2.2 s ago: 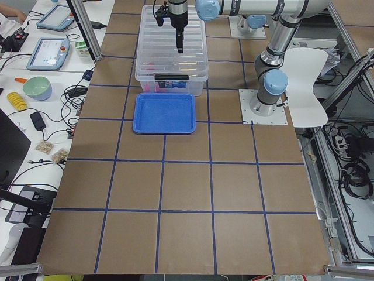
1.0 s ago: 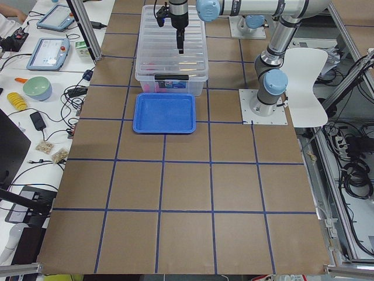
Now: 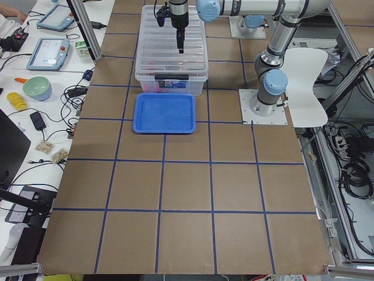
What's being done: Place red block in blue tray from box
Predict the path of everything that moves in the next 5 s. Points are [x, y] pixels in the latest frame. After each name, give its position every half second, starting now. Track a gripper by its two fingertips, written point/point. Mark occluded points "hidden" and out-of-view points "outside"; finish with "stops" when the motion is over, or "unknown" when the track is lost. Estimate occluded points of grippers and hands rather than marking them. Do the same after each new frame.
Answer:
clear plastic box lid: [172, 40] [172, 34] [172, 29] [173, 24] [173, 20] [173, 16] stops
robot's left gripper: [182, 54]/[183, 42] [182, 54]/[183, 42] [181, 54]/[182, 42] [181, 54]/[182, 42] [180, 57]/[181, 45] [176, 63]/[176, 51] [173, 64]/[174, 53] [171, 67]/[173, 57] [169, 74]/[172, 64] [171, 80]/[173, 71] [172, 82]/[174, 73]
robot's right gripper: [172, 13]/[173, 5] [171, 8]/[172, 1] [170, 2]/outside outside outside outside outside outside outside outside outside

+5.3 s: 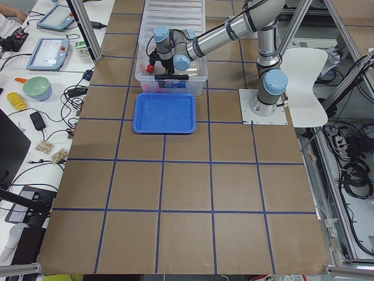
red block: [162, 84] [162, 84] [162, 84] [163, 82] [163, 80] [160, 77] [157, 73] [154, 72] [156, 86] [158, 100] [159, 107]
robot's left gripper: [171, 83]/[174, 74] [171, 84]/[173, 76] [171, 82]/[172, 78] [169, 81]/[170, 77] [167, 76]/[168, 71] [164, 64]/[165, 59] [158, 60]/[158, 55] [156, 76]/[155, 71] [158, 93]/[157, 88] [158, 107]/[158, 101] [161, 112]/[161, 107]

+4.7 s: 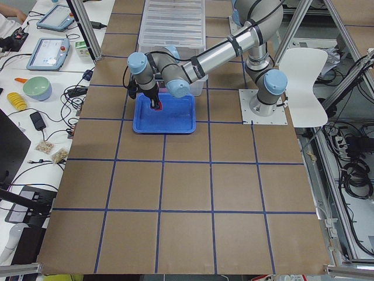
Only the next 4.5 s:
red block: [158, 106] [160, 108] [161, 111] stops
clear plastic box lid: [173, 16] [173, 23] [172, 30] [172, 38] stops
robot's left gripper: [160, 110]/[160, 105] [162, 113]/[162, 108] [163, 115]/[162, 109] [162, 116]/[162, 107] [158, 110]/[158, 96] [158, 87]/[157, 73] [163, 70]/[162, 56] [165, 68]/[164, 54] [168, 60]/[167, 47] [172, 48]/[173, 37]
robot's right gripper: outside outside [176, 2]/outside [175, 7]/[175, 1] [175, 8]/[175, 2] [175, 8]/[175, 2] [172, 3]/outside outside outside outside

